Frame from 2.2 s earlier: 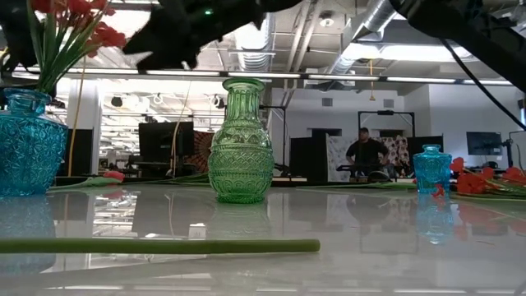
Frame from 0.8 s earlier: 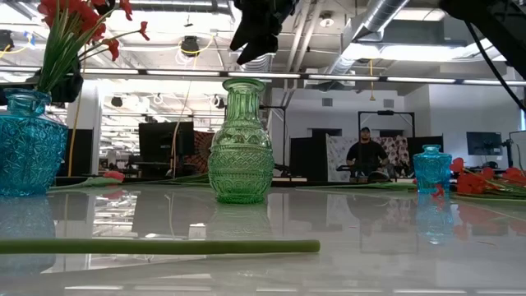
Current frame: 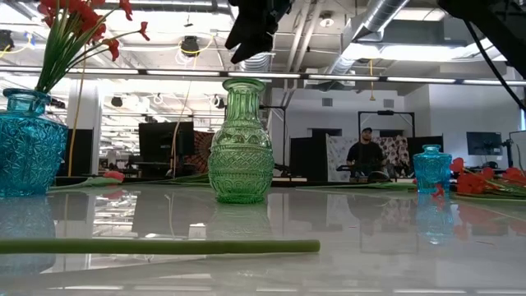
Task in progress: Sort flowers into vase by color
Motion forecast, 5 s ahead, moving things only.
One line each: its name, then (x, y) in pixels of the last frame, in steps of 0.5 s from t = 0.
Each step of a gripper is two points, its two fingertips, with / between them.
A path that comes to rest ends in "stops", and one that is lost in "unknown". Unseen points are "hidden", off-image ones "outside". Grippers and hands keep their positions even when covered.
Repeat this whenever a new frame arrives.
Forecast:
robot's left gripper: outside outside (166, 23)/(169, 23) (175, 70)/(177, 69) (193, 102)/(194, 101) (188, 132)/(187, 131) (174, 159)/(172, 159) (172, 168)/(170, 170) (168, 172)/(166, 173) (164, 182)/(162, 184) (163, 183)/(163, 183)
robot's right gripper: (229, 49)/(235, 64) (243, 61)/(248, 75) (253, 57)/(256, 72) (276, 69)/(278, 83) (311, 69)/(312, 84) (331, 69)/(327, 87) stops

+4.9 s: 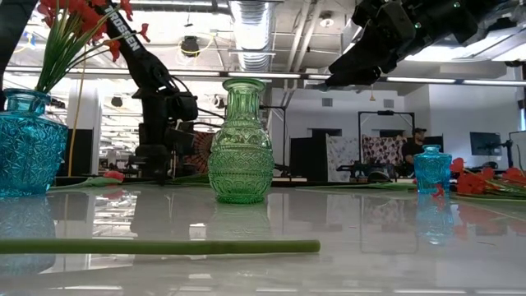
red flower bunch: (194, 178) hidden hidden hidden hidden hidden hidden hidden hidden (30, 10) (39, 16)
robot's left gripper: (163, 183)/(162, 183) (186, 146)/(186, 146) (195, 22)/(195, 22) outside outside outside outside outside outside outside outside
robot's right gripper: (328, 71)/(325, 85) (328, 71)/(325, 85) (326, 68)/(323, 82) (319, 54)/(318, 72) (313, 61)/(313, 78) (300, 79)/(303, 94) (295, 69)/(300, 88) (295, 67)/(299, 86) (295, 67)/(299, 86) (295, 68)/(299, 86) (292, 61)/(296, 80)

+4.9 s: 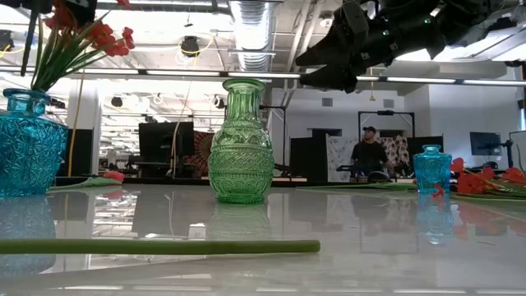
red flower bunch: (34, 16) (61, 16) (89, 15) (98, 15) (99, 15) (92, 15) (67, 16) (53, 16) (40, 15) (45, 19) (66, 24)
robot's right gripper: (293, 64)/(298, 83) outside/(273, 6) outside outside outside outside outside outside outside outside outside

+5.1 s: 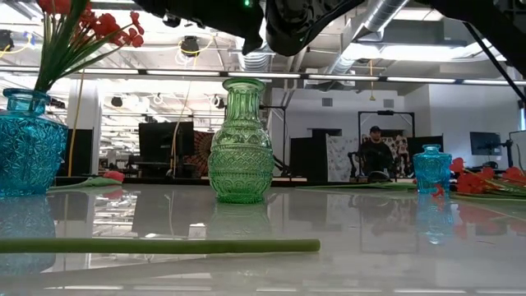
red flower bunch: (70, 25) (78, 29) (77, 36) (76, 43) (76, 50) (78, 53) stops
robot's right gripper: outside outside outside outside/(110, 25) (130, 29)/(142, 48) (186, 29)/(192, 46) (269, 43)/(269, 63) (343, 52)/(351, 67) (444, 107)/(469, 112) (521, 173)/outside outside

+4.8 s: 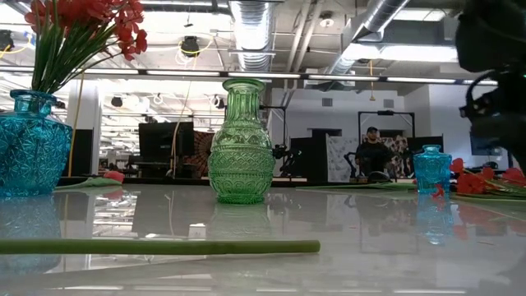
red flower bunch: (491, 183) (479, 179) (467, 176) (441, 129) (374, 48) hidden hidden hidden (55, 14) (50, 23) (50, 28)
robot's right gripper: outside outside outside (487, 144)/(489, 143) (371, 55)/(372, 55) outside outside outside outside outside outside

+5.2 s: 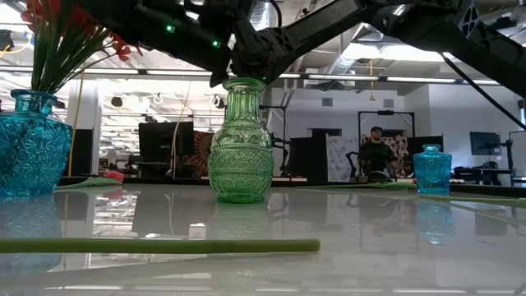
red flower bunch: (51, 29) (53, 37) (53, 37) (58, 43) (61, 49) (68, 53) (75, 55) stops
robot's right gripper: outside (66, 3)/(79, 15) (56, 1)/(68, 13) (67, 21)/(82, 38) (60, 31)/(82, 56) (75, 70)/(96, 93) (141, 80)/(149, 96) (203, 74)/(208, 86) (277, 72)/(280, 85) (323, 54)/(327, 59) (381, 67)/(382, 80)

